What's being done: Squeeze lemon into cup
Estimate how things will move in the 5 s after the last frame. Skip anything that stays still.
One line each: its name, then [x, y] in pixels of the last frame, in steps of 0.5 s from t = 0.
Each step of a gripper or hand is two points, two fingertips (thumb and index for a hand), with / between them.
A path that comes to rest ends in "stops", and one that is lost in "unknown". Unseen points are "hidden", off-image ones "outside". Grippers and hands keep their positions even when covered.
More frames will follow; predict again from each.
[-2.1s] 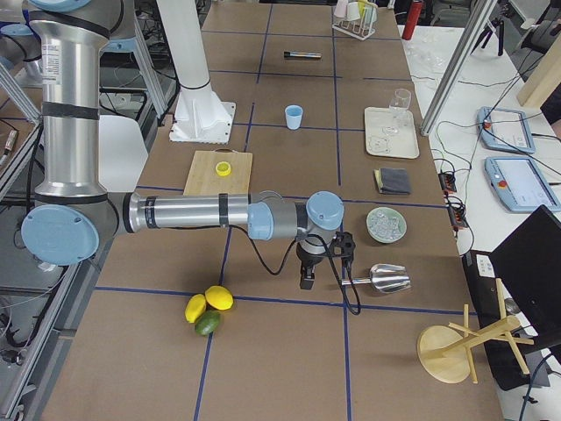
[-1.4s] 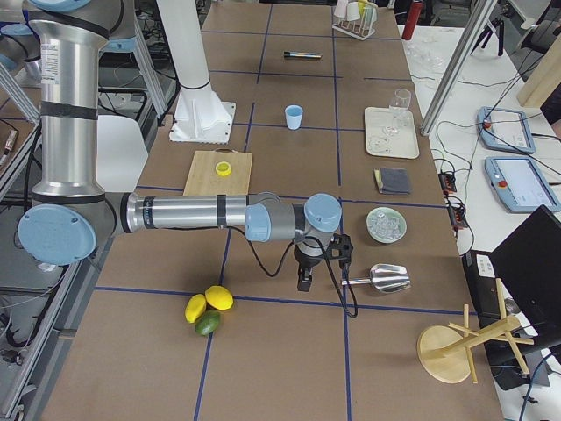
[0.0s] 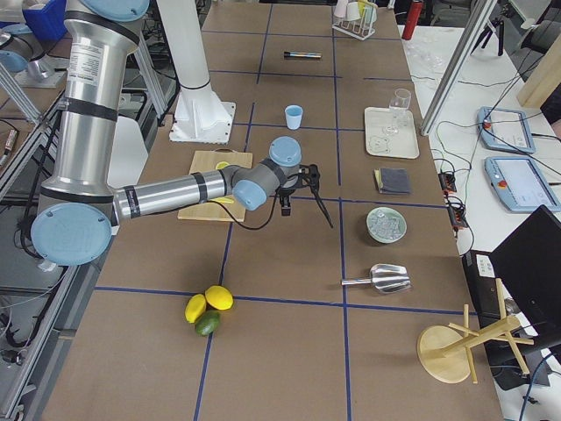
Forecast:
yellow lemon slice: [224, 168] [224, 168] [224, 168] [224, 168] [224, 168] [224, 168] [224, 167] [225, 166] [227, 164] [229, 159] [242, 145]
robot's right gripper: [283, 187]/[284, 210] [258, 159]/[257, 179] [232, 155]/[229, 173] [224, 158]/[220, 175] [224, 159]/[220, 176] [225, 159]/[221, 175] [225, 161]/[222, 175] [225, 162]/[222, 174] [228, 162]/[225, 173] [230, 157]/[227, 168] [237, 145]/[234, 156]

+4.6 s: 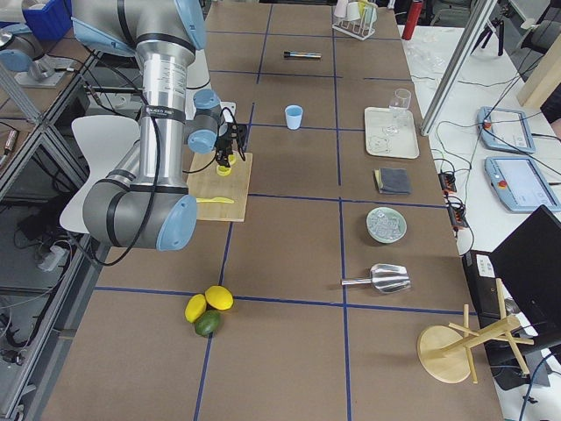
yellow lemon slice: [230, 159] [243, 143] [261, 125] [286, 104] [292, 103] [295, 106] hidden hidden hidden hidden hidden
robot's left gripper: outside outside outside outside outside outside outside outside outside [314, 17]/[313, 23] [314, 40]/[314, 48]
robot's right gripper: [231, 156]/[228, 166] [239, 143]/[236, 154] [262, 119]/[258, 130] [285, 100]/[281, 110] [297, 96]/[293, 106] [297, 102]/[293, 111] [295, 102]/[291, 113] [295, 101]/[289, 113] [295, 100]/[289, 114] [300, 119]/[297, 137] [303, 146]/[303, 166]

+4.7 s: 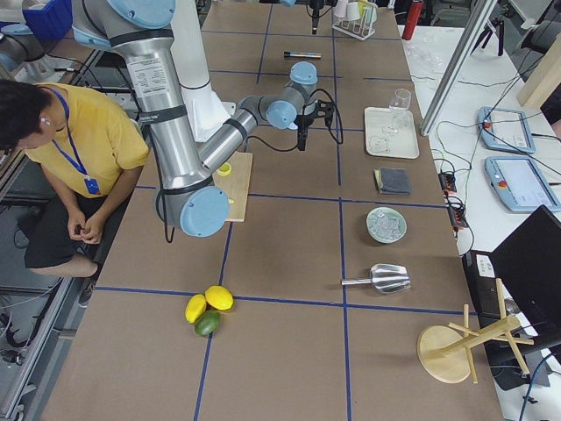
metal muddler with black tip: [302, 55] [302, 55] [302, 55] [302, 55] [302, 55] [303, 55] [309, 55] [315, 56] [315, 64] [315, 73] [309, 74]
hand on the left: [83, 230]/[81, 237] [85, 231]/[82, 238] [86, 232]/[84, 239] [88, 232]/[86, 238] [91, 223]/[88, 229] [93, 215]/[89, 222] stops
hand on the right: [83, 231]/[82, 237] [85, 231]/[85, 237] [88, 232]/[87, 238] [90, 231]/[90, 238] [92, 224]/[93, 231] [94, 217]/[95, 224] stops
robot's left gripper: [313, 28]/[313, 34] [314, 45]/[313, 53] [311, 50]/[311, 57] [311, 52]/[310, 58] [310, 53]/[310, 58] [311, 53]/[311, 55] [320, 45]/[318, 47] [326, 49]/[323, 51] [327, 57]/[324, 59] [322, 67]/[318, 69] [318, 64]/[314, 66]
robot's right gripper: [303, 133]/[302, 151] [302, 149]/[302, 169] [301, 150]/[301, 170] [301, 150]/[301, 170] [301, 150]/[300, 170] [301, 150]/[300, 170] [301, 148]/[301, 169] [301, 151]/[301, 171] stops

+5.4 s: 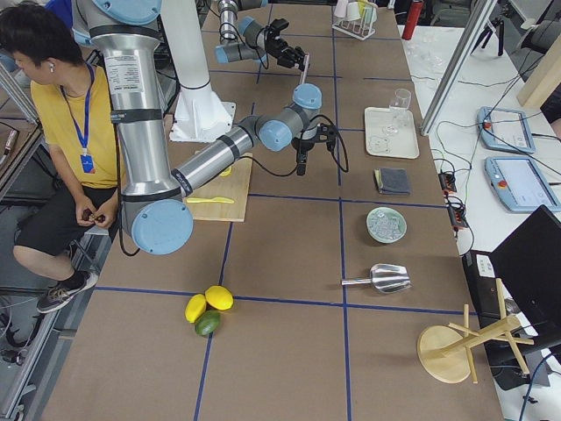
metal muddler with black tip: [303, 73] [302, 81] [301, 88] [300, 93] hidden hidden hidden [299, 93] [311, 75] [322, 60] [329, 65]
hand on the left: [95, 215]/[92, 222] [74, 170]/[69, 171] [52, 125]/[46, 120] [43, 103]/[34, 94] [48, 112]/[36, 100] [78, 132]/[76, 130] [94, 165]/[97, 169] [94, 197]/[93, 203] [99, 192]/[98, 197] [103, 188]/[102, 194] [96, 196]/[96, 201]
hand on the right: [95, 217]/[96, 223] [94, 215]/[95, 221] [94, 213]/[93, 219] [92, 210]/[92, 216] [89, 204]/[91, 211] [96, 200]/[96, 206] stops
robot's left gripper: [308, 65]/[305, 68] [307, 71]/[303, 74] [307, 79]/[303, 82] [302, 88]/[298, 91] [301, 91]/[297, 94] [301, 92]/[297, 96] [301, 93]/[297, 96] [300, 83]/[296, 87] [311, 57]/[307, 60] [327, 51]/[324, 56] [336, 56]/[333, 61]

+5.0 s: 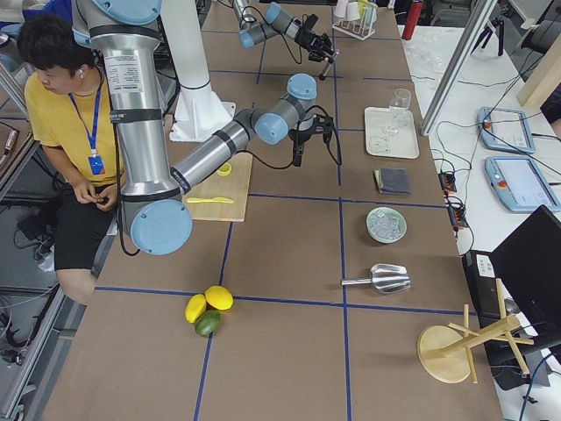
metal muddler with black tip: [329, 65] [331, 55] [329, 47] [313, 45] [305, 45] [304, 47] [305, 49] [305, 51] [303, 54] stops
hand on the left: [96, 196]/[96, 201] [98, 194]/[98, 199] [98, 194]/[98, 199] [93, 198]/[93, 203] [91, 201]/[90, 206] stops
robot's left gripper: [336, 56]/[333, 61] [345, 49]/[342, 54] [336, 44]/[333, 48] [319, 44]/[317, 47] [313, 44]/[312, 47] [312, 46]/[312, 49] [313, 47]/[313, 51] [314, 50]/[313, 53] [311, 53]/[311, 56] stops

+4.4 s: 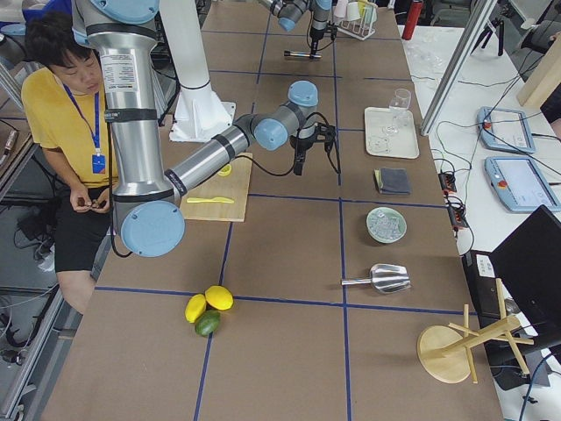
robot's left gripper: [311, 54]/[310, 57] [311, 53]/[310, 58] [313, 46]/[311, 55] [318, 19]/[315, 27] outside/[310, 3] outside outside outside outside stops
robot's right gripper: [302, 154]/[298, 174] [302, 153]/[298, 173] [303, 154]/[299, 174] [309, 171]/[307, 192] [315, 219]/[315, 245] [304, 262]/[305, 292] [295, 262]/[295, 292] [294, 259]/[295, 288] stops

